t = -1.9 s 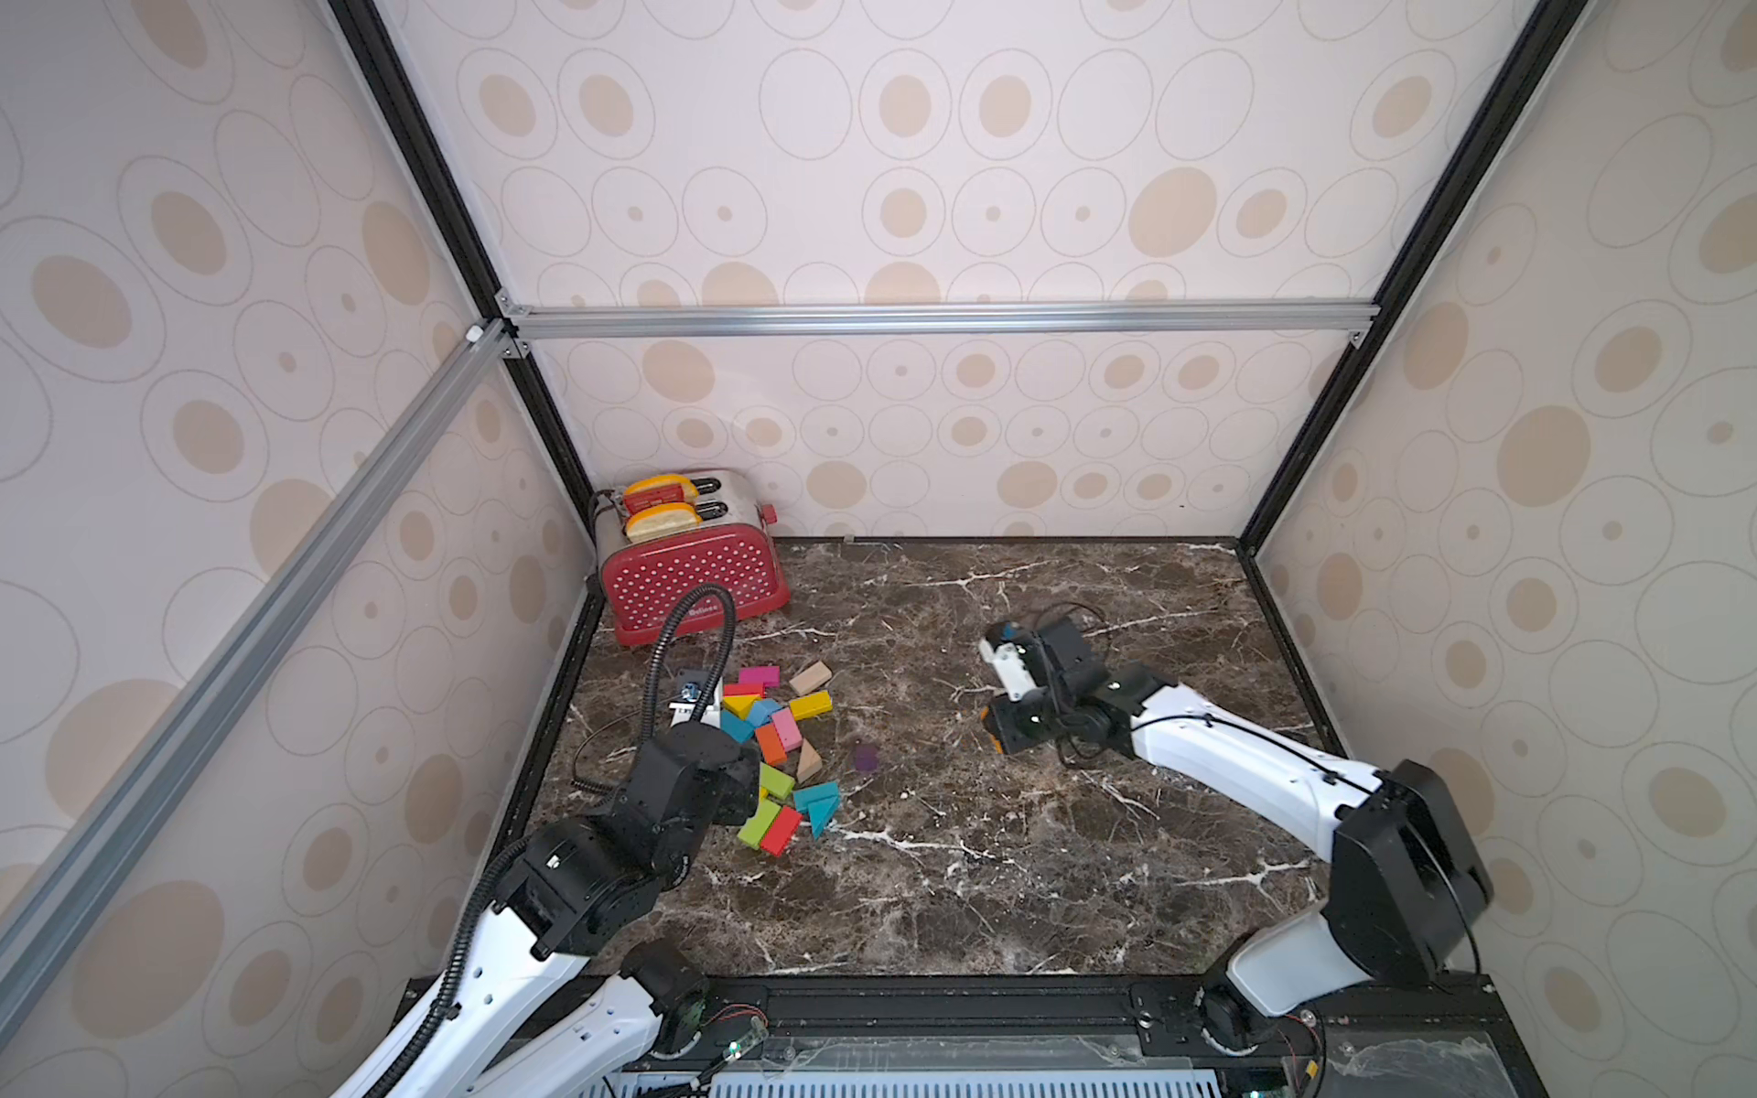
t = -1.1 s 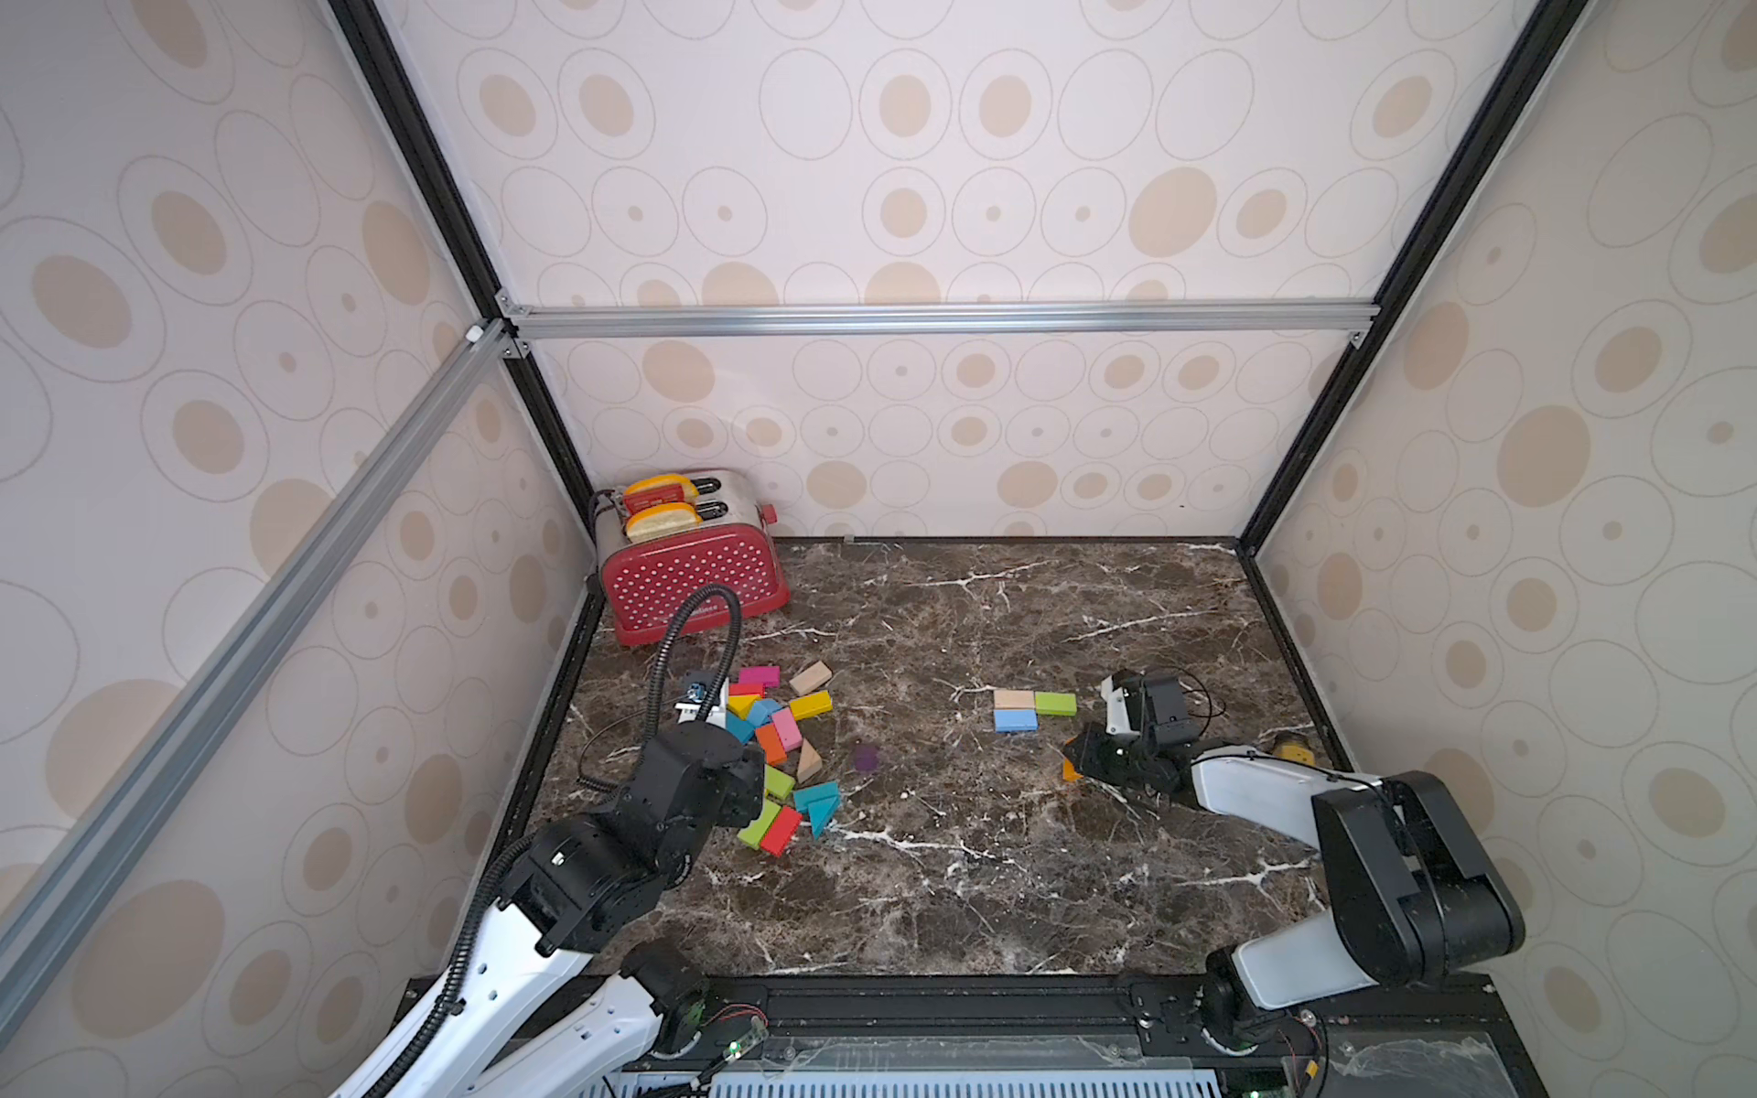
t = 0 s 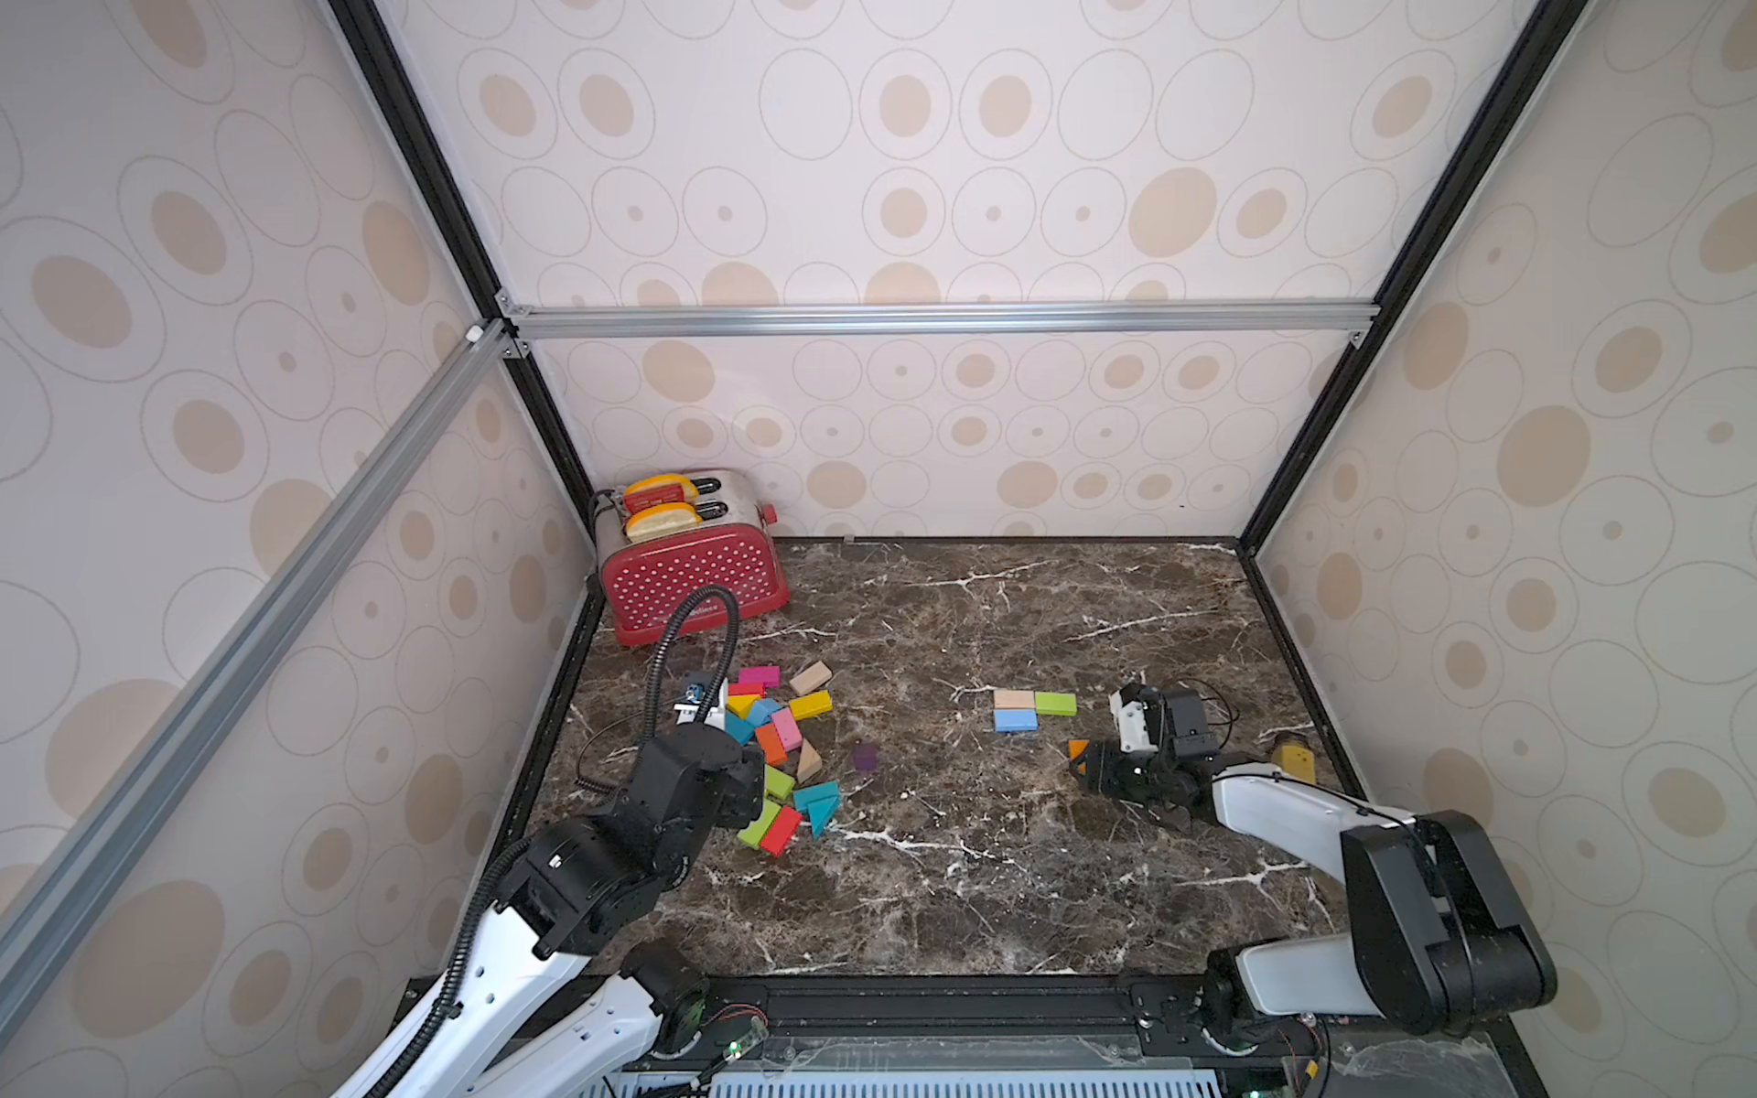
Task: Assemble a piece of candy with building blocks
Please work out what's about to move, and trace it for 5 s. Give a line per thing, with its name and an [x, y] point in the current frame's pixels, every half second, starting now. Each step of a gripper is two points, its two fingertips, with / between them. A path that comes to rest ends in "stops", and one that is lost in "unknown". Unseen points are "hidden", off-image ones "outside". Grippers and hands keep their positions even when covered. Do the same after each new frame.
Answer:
orange rectangular block: [1082, 758] [1084, 752] hidden hidden [1068, 738] [1068, 738] [1066, 737] [1059, 732] stops
robot's right gripper: [1073, 767]/[1101, 778] [1061, 784]/[1090, 789] [1043, 764]/[1071, 769] [1034, 752]/[1061, 757] [1073, 744]/[1103, 743] [1077, 758]/[1104, 755] [1067, 750]/[1090, 748] stops

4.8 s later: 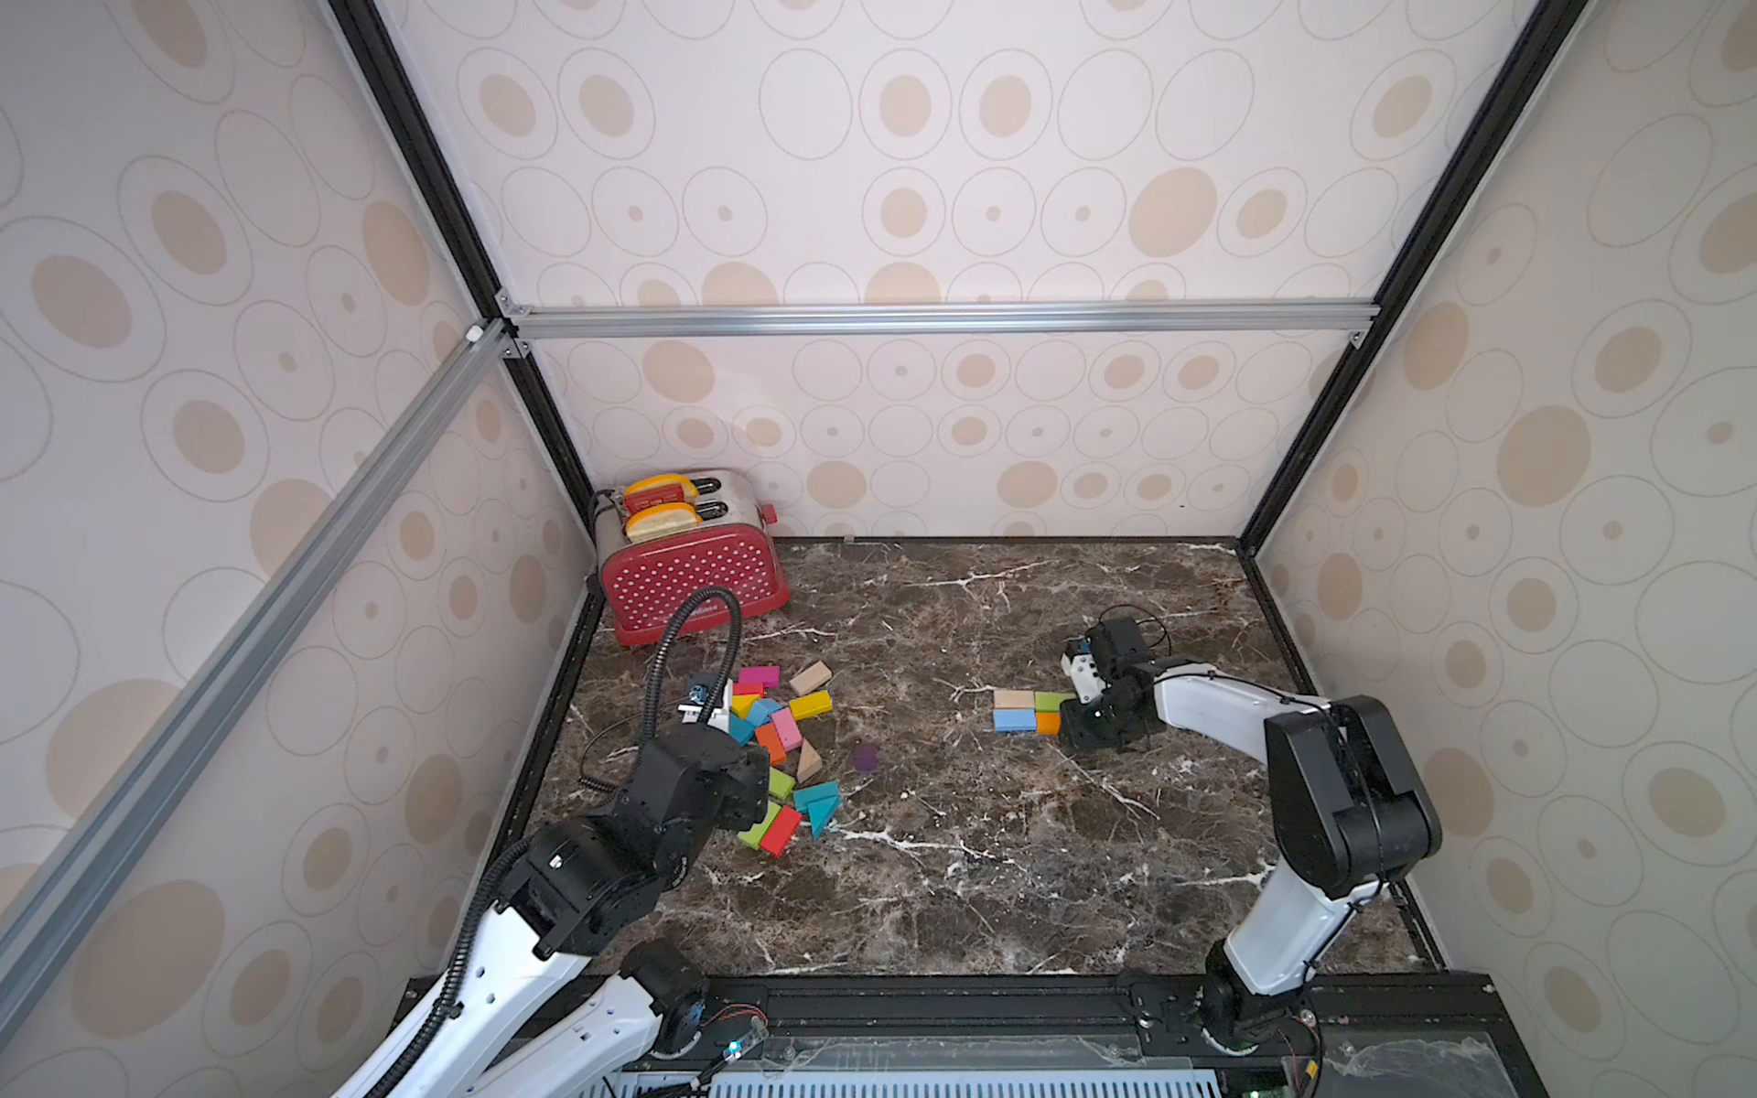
robot's left gripper: [705, 749]/[766, 752] [742, 758]/[795, 757] [777, 710]/[818, 701] [792, 676]/[836, 664] [791, 683]/[836, 664] [798, 687]/[836, 668] [804, 684]/[837, 669] [932, 696]/[975, 694] [970, 769]/[1011, 773] [1002, 749]/[1043, 751] [995, 748]/[1035, 750]
robot's right gripper: [1062, 737]/[1085, 737] [1056, 742]/[1080, 741] [1052, 760]/[1077, 759] [1049, 756]/[1074, 755] [1045, 762]/[1072, 761] [1043, 764]/[1070, 763] [1044, 764]/[1071, 763] [1108, 741]/[1137, 748] [1135, 753]/[1165, 764] stops

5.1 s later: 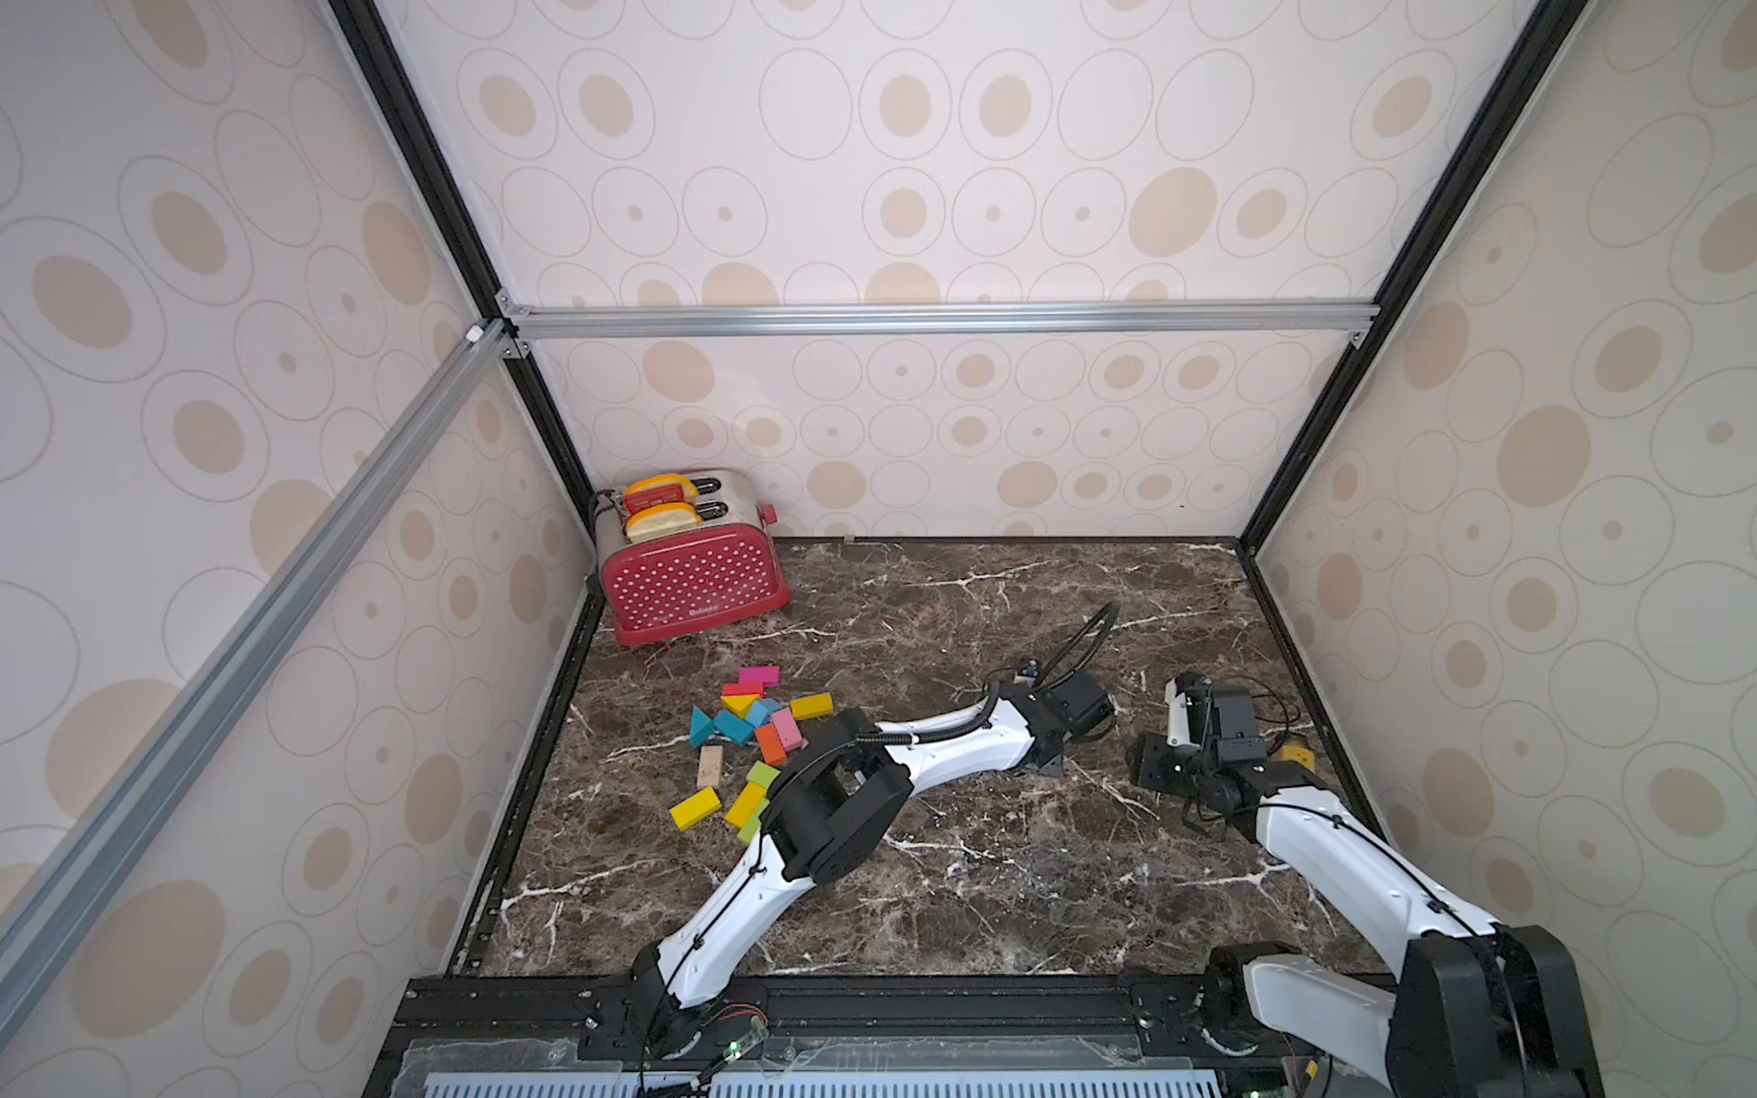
robot's left gripper: [995, 748]/[1035, 750] [995, 745]/[1035, 746] [998, 738]/[1037, 740] [996, 736]/[1035, 738] [995, 733]/[1036, 734] [982, 743]/[1029, 746] [972, 744]/[1021, 750] [841, 707]/[891, 704] [769, 738]/[820, 733] stops
robot's right gripper: [1130, 752]/[1159, 763] [1128, 753]/[1156, 764] [1125, 754]/[1153, 764] [1124, 754]/[1152, 765] [1123, 755]/[1150, 766] [1122, 757]/[1150, 767] [1121, 758]/[1150, 768] [1015, 741]/[1034, 738] [979, 768]/[993, 764] [989, 759]/[1003, 754] [964, 733]/[979, 728]

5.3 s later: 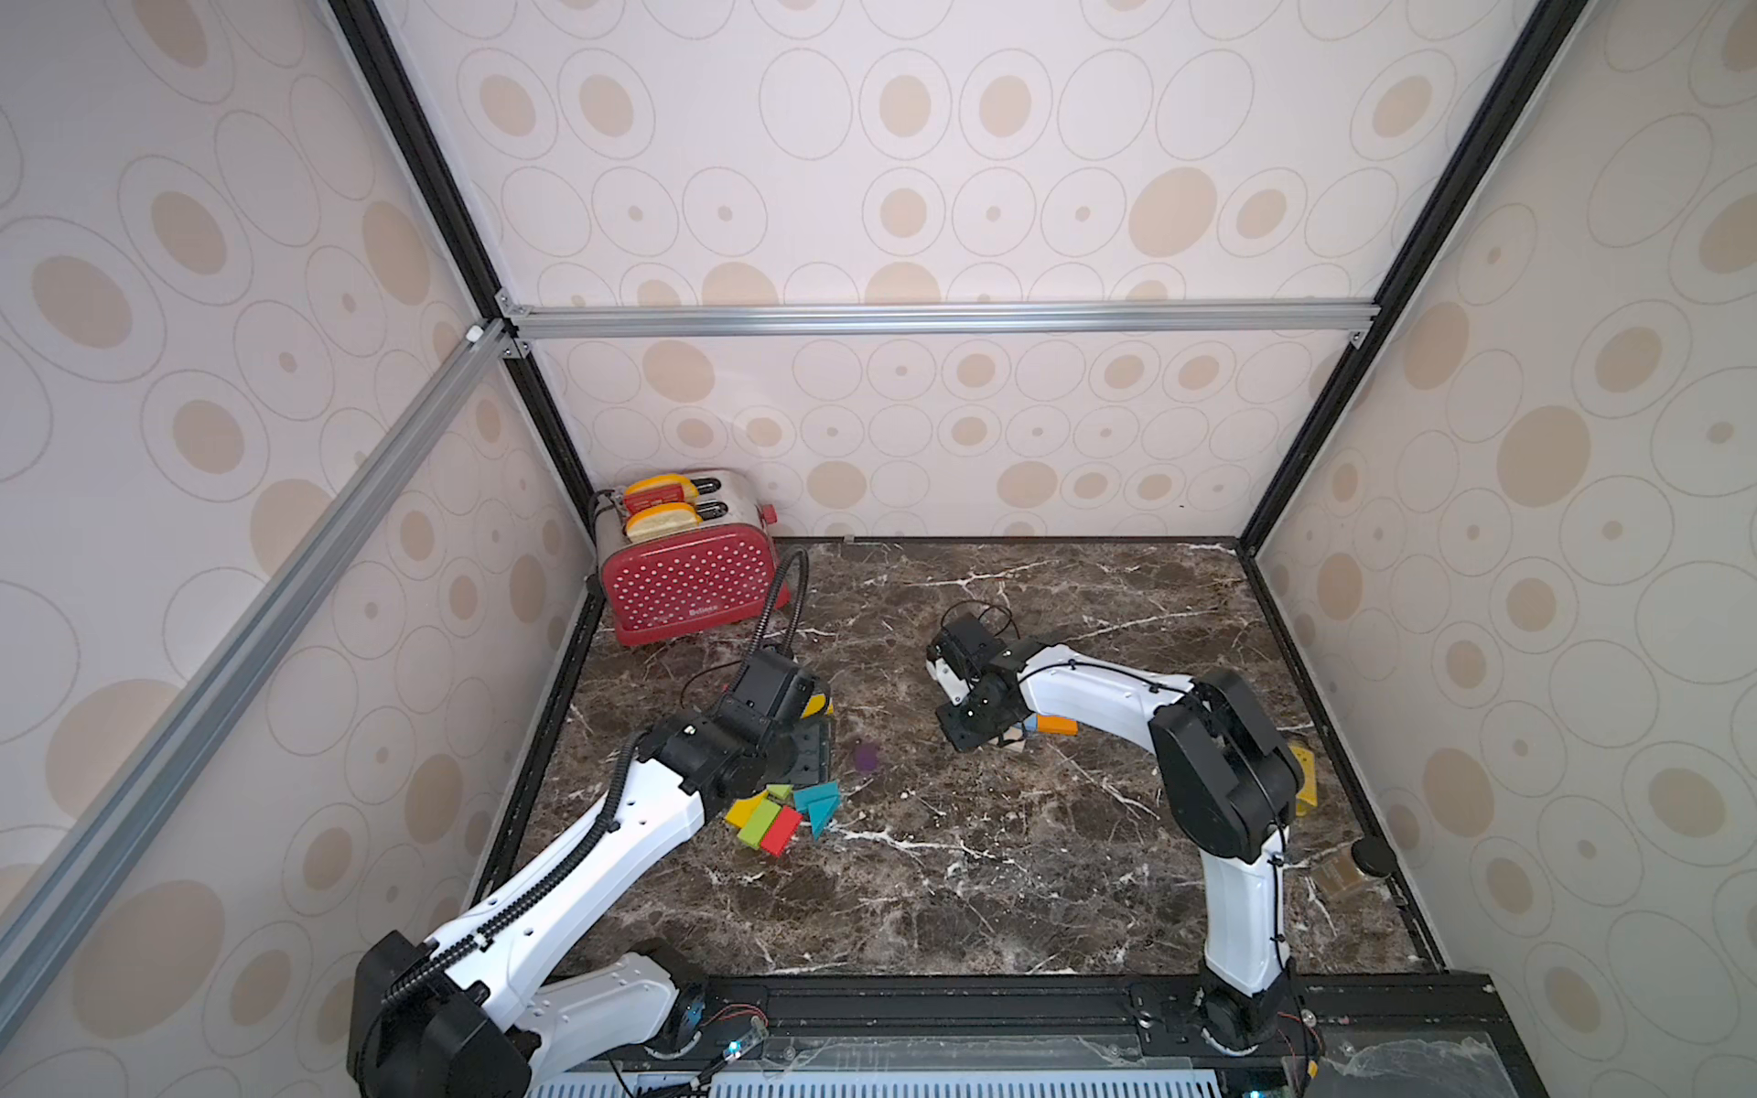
yellow rectangular block: [810, 705] [810, 705] [810, 705] [810, 705] [810, 705] [810, 705] [810, 705] [810, 705] [821, 700] [841, 691] [877, 690]
robot's left gripper: [774, 750]/[825, 746] [775, 751]/[826, 747] [777, 752]/[828, 749] [760, 751]/[813, 748] [721, 762]/[778, 757] stops
robot's right gripper: [954, 739]/[968, 733] [963, 742]/[978, 737] [969, 743]/[984, 737] [928, 725]/[950, 712] [843, 704]/[860, 676] [827, 725]/[838, 686] [818, 728]/[826, 686] [809, 734]/[816, 700] [812, 725]/[816, 706] [826, 714]/[830, 698] [874, 696]/[880, 680]

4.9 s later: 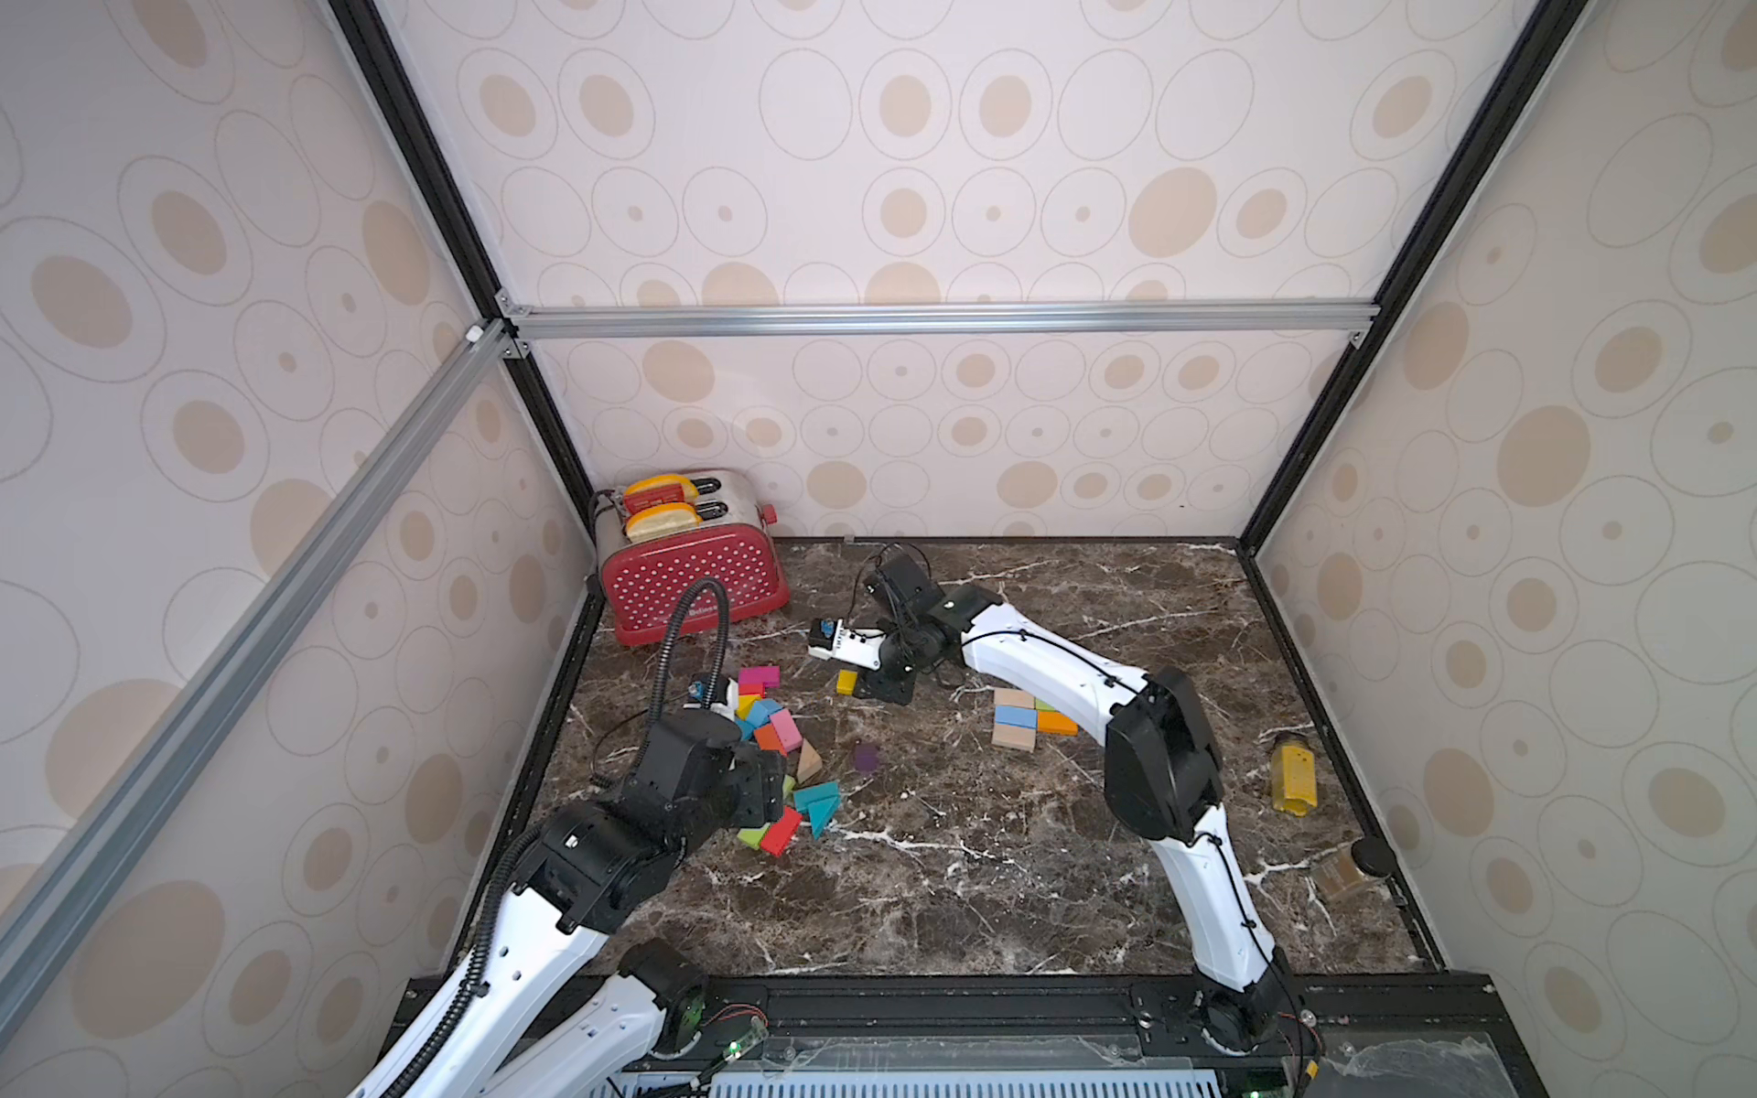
yellow rectangular block: [857, 684] [957, 717] [1042, 746] [1056, 755] [1055, 759] [1057, 763] [1057, 762] [1057, 761] [1056, 749] stops
robot's right gripper: [856, 693]/[862, 677] [981, 735]/[990, 719] [1047, 755]/[1058, 738] [1060, 773]/[1071, 756] [1052, 773]/[1068, 747] [1056, 743]/[1095, 721] [1074, 786]/[1105, 781] [1066, 786]/[1091, 783] [1063, 764]/[1085, 762] stops

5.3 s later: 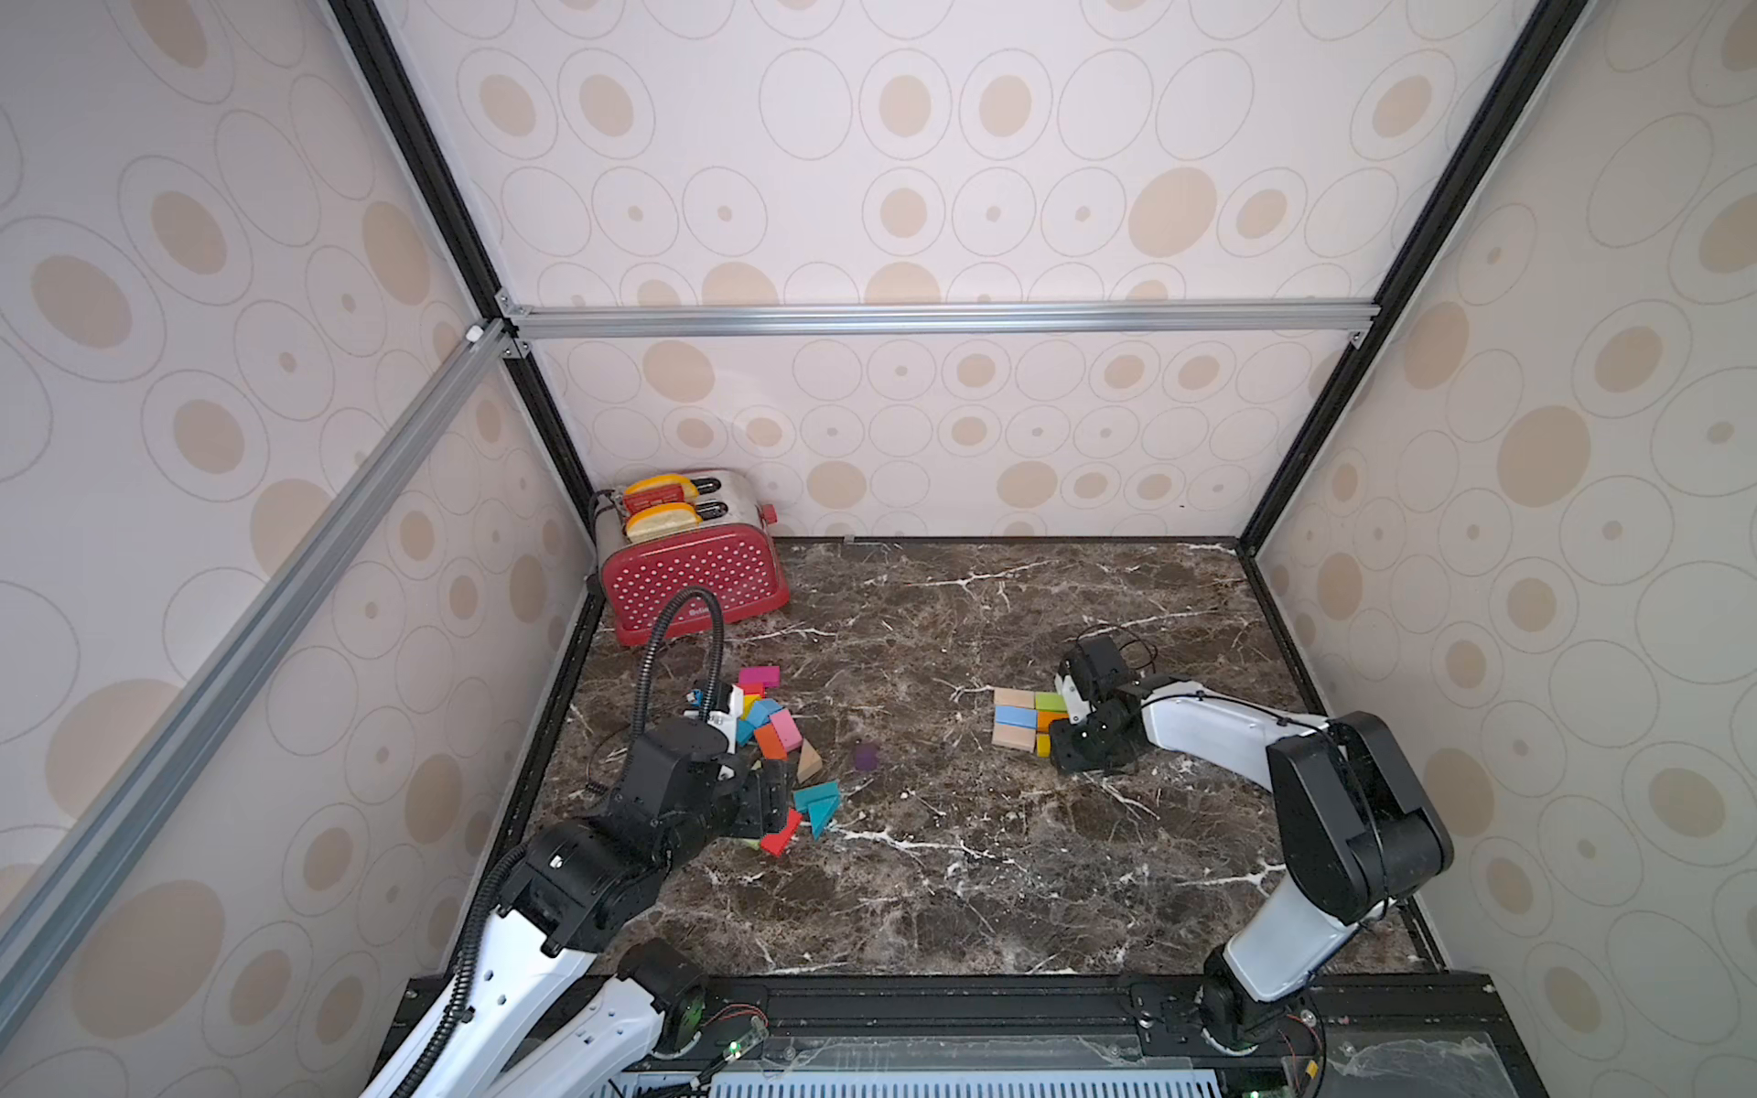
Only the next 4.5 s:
purple block: [865, 758] [865, 758] [865, 758] [865, 758] hidden hidden [878, 769] [881, 777] stops
robot's right gripper: [1054, 758]/[1082, 760] [1053, 757]/[1084, 759] [1025, 738]/[1062, 735] [858, 740]/[900, 727] [843, 761]/[881, 750] [858, 772]/[877, 766] [872, 774]/[894, 774] [880, 767]/[902, 770] [897, 772]/[930, 756] [886, 798]/[911, 760]

